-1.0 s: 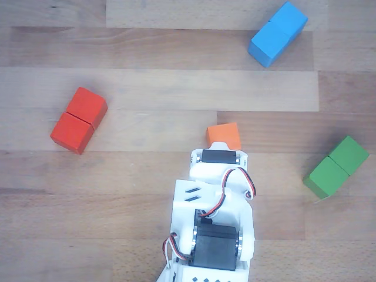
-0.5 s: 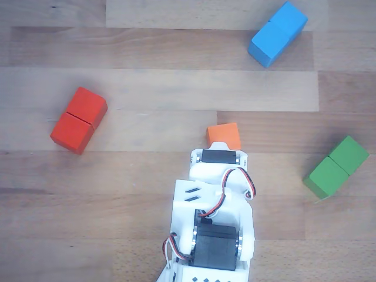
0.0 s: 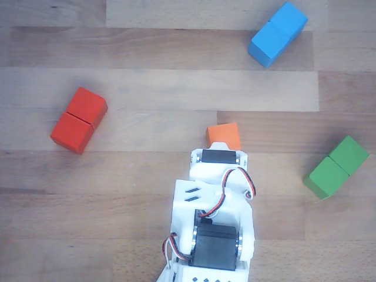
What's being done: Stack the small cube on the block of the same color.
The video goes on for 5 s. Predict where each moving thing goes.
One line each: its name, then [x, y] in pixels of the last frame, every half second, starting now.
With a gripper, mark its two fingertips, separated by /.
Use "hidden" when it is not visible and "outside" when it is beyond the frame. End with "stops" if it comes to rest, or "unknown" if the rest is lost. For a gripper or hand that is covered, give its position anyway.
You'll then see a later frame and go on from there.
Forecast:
white robot gripper: [217, 163]/[216, 169] [219, 148]/[219, 155] [227, 121]/[226, 127] [235, 93]/[234, 100] [290, 92]/[287, 99] [210, 80]/[210, 87] [277, 90]/[275, 96] [259, 64]/[258, 71] [223, 73]/[222, 80] [223, 132]/[222, 139] [218, 152]/[218, 158]

